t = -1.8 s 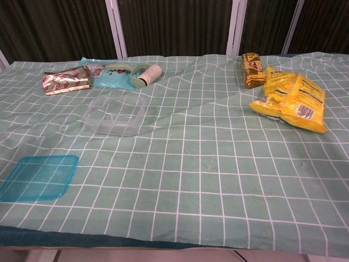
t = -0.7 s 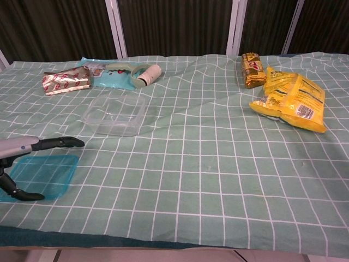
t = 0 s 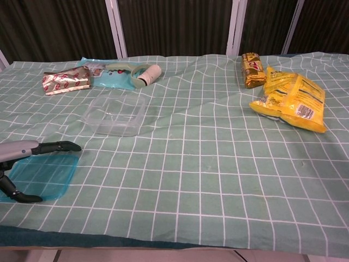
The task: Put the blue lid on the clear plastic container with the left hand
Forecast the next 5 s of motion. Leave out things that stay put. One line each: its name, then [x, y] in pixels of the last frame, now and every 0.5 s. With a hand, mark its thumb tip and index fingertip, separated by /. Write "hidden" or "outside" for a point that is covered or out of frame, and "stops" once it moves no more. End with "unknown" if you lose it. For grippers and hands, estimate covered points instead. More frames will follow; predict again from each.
blue plastic lid: [38, 177] [38, 176] [36, 175] [22, 160] [62, 121] [97, 92] [106, 102] [107, 105] [110, 106] [113, 106] [114, 110]
left robot hand: [43, 200]/[81, 149] [43, 199]/[81, 151] [41, 199]/[78, 148] [25, 185]/[65, 135] [67, 143]/[102, 102] [102, 112]/[133, 78] [110, 122]/[140, 92] [110, 124]/[140, 96] [113, 124]/[142, 96] [117, 124]/[146, 96] [119, 128]/[147, 99]

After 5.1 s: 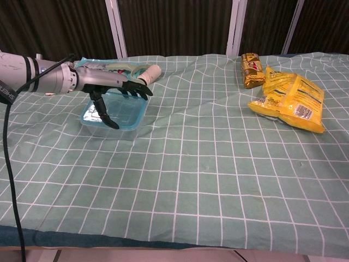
left robot hand: [119, 128]/[147, 100] [119, 130]/[146, 101] [120, 131]/[146, 101] [118, 133]/[148, 100] [117, 131]/[147, 97] [117, 129]/[146, 95] [116, 125]/[143, 92] [112, 124]/[143, 89] [92, 120]/[118, 85] [89, 127]/[110, 97] [89, 131]/[110, 99]

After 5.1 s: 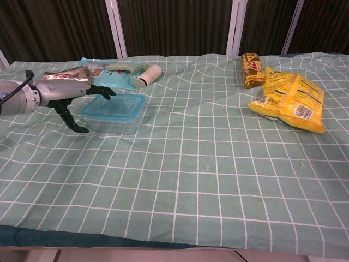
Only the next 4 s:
left robot hand: [89, 132]/[110, 99] [89, 131]/[111, 100] [85, 124]/[105, 98] [77, 133]/[97, 108] [73, 137]/[94, 109] [73, 141]/[94, 114] [75, 144]/[96, 115] [76, 146]/[98, 117] [76, 133]/[105, 91]

